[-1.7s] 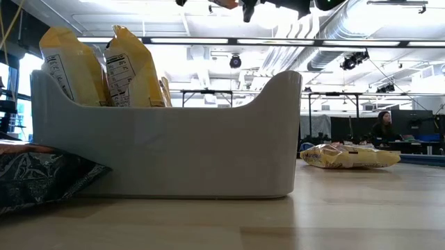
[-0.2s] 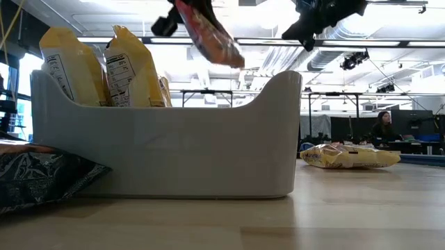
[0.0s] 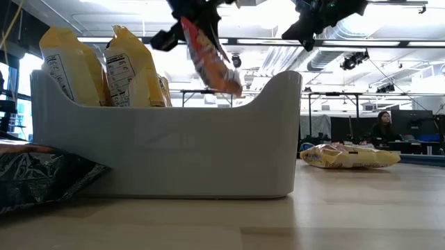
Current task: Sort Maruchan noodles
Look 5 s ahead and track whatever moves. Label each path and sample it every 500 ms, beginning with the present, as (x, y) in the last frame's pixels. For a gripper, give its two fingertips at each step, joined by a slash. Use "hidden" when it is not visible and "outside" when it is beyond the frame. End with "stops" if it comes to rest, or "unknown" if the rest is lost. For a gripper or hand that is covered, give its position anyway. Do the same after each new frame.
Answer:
red-orange ramen packet: (211, 58) (204, 91) (196, 115) (187, 124) (182, 127) (180, 129) stops
robot's left gripper: (215, 61)/(219, 58) (202, 94)/(207, 93) (199, 119)/(204, 119) (187, 126)/(192, 126) (182, 126)/(194, 126) (173, 112)/(189, 111) (173, 62)/(184, 59) (158, 77)/(158, 76) (121, 125)/(123, 125) (117, 139)/(117, 139) (118, 144)/(118, 144)
robot's right gripper: (283, 37)/(283, 37) (283, 37)/(283, 37) (283, 37)/(283, 37) (283, 37)/(283, 37) (283, 37)/(283, 37) (283, 37)/(283, 37) (283, 37)/(283, 37) (280, 41)/(280, 41) (273, 40)/(273, 40) stops

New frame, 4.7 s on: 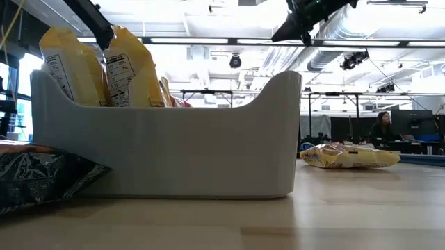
robot's left gripper: (125, 136)/(125, 136) (121, 143)/(121, 143) (129, 121)/(130, 120) (126, 139)/(133, 136) (130, 153)/(136, 150) (136, 147)/(136, 147) (149, 106)/(149, 106) (152, 82)/(152, 82) (164, 60)/(164, 60) (144, 86)/(144, 85) (119, 131)/(125, 127)
robot's right gripper: (272, 40)/(272, 40) (272, 40)/(272, 40) (272, 39)/(272, 39) (271, 37)/(271, 37) (271, 37)/(271, 37) (271, 37)/(271, 37) (261, 40)/(261, 40) (221, 41)/(224, 54) (200, 56)/(205, 74) (204, 51)/(208, 69) (209, 44)/(213, 61)

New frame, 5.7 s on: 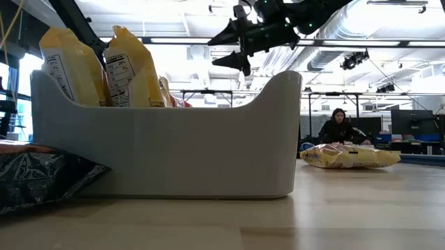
yellow ramen packet: hidden hidden hidden (155, 53) (190, 23) (202, 15) (208, 9) (219, 4) (233, 1) hidden hidden
robot's left gripper: (124, 157)/(132, 155) (136, 156)/(136, 156) (137, 113)/(137, 113) (151, 41)/(151, 41) (184, 17)/(184, 17) (202, 10)/(202, 10) (202, 8)/(202, 8) outside outside outside outside
robot's right gripper: (209, 44)/(213, 61) (209, 44)/(213, 61) (210, 40)/(213, 61) (213, 39)/(217, 62) (214, 19)/(214, 40) (213, 4)/(211, 25) (211, 6)/(209, 18) outside/(222, 10) outside outside outside

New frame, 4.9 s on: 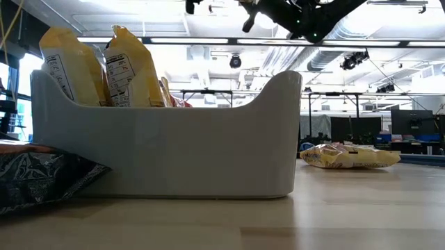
yellow ramen packet: hidden hidden hidden (221, 0) (231, 1) (229, 15) (185, 43) (176, 60) (167, 77) (160, 91) (160, 97)
white plastic bin: (165, 141) (165, 141) (165, 141) (165, 141) (165, 141) (165, 141) (165, 141) (151, 141) (137, 141) (126, 141) (126, 141)
yellow ramen packet: (81, 103) (81, 103) (81, 103) (81, 103) (81, 103) (81, 103) (81, 103) (68, 104) (56, 105) (45, 106) (45, 106)
yellow ramen packet: (136, 103) (136, 103) (136, 103) (136, 103) (136, 103) (136, 103) (136, 103) (122, 104) (107, 105) (95, 106) (95, 106)
robot's left gripper: outside outside outside outside outside outside (179, 32)/(200, 27) (171, 68)/(192, 65) (162, 86)/(184, 84) (154, 88)/(184, 86) (140, 74)/(181, 70)
robot's right gripper: outside outside outside outside/(252, 2) (273, 34)/(273, 34) (284, 42)/(284, 42) stops

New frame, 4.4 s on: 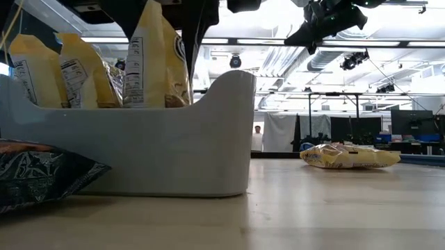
yellow ramen packet: (160, 90) (160, 95) (160, 101) stops
robot's left gripper: (156, 88)/(184, 87) (139, 83)/(179, 80) (177, 2)/outside outside outside outside outside outside outside outside outside
robot's right gripper: (284, 42)/(284, 42) (284, 42)/(284, 42) (284, 42)/(284, 42) (284, 34)/(284, 34) (273, 30)/(273, 30) (269, 25)/(269, 25) (272, 27)/(272, 27) (272, 28)/(272, 28) (273, 29)/(273, 29) (271, 25)/(271, 25) (265, 2)/(265, 2)

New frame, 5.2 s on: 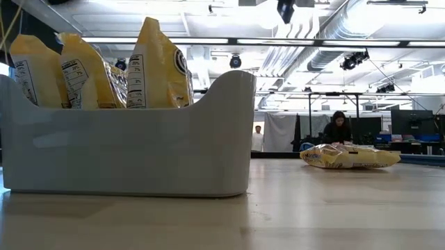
black noodle packet: hidden hidden hidden (144, 8) (151, 20) (155, 29) (182, 18) (208, 8) (225, 1) hidden hidden
yellow ramen packet: (45, 106) (43, 106) (41, 105) (41, 105) (41, 105) (41, 105) (38, 104) (36, 103) stops
robot's left gripper: outside outside outside (165, 45)/(161, 24) (177, 65)/(168, 45) (175, 100)/(167, 94) (164, 94)/(163, 94) (185, 20)/(185, 20) outside outside outside
robot's right gripper: outside outside (246, 0)/(241, 13) (244, 3)/(239, 18) (249, 7)/(243, 22) (250, 7)/(245, 22) (250, 7)/(245, 22) (262, 3)/(256, 18) outside outside outside

